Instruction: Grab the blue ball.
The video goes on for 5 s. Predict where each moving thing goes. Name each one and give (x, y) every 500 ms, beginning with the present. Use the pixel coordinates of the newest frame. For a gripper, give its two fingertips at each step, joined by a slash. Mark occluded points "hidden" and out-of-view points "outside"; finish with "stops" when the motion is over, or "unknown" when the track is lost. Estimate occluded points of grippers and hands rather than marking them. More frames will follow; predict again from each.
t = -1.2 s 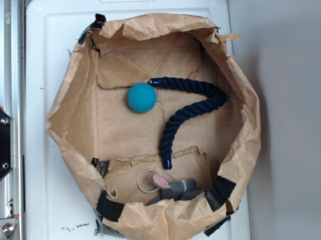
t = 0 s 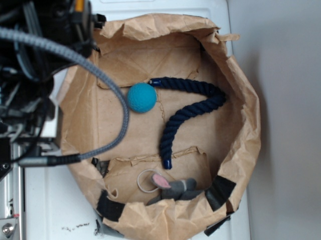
blue ball: (141, 97) (141, 97) (141, 97) (141, 97) (141, 97) (141, 97) (141, 97) hidden hidden hidden (138, 112)
black robot gripper: (15, 85)/(50, 92) (39, 82)/(74, 89) (77, 82)/(112, 90) (127, 90)/(161, 97) (131, 97)/(164, 104) (140, 93)/(170, 100) (139, 90)/(169, 98) (126, 93)/(158, 101) (123, 99)/(154, 106) (122, 99)/(152, 107) (118, 95)/(148, 104)

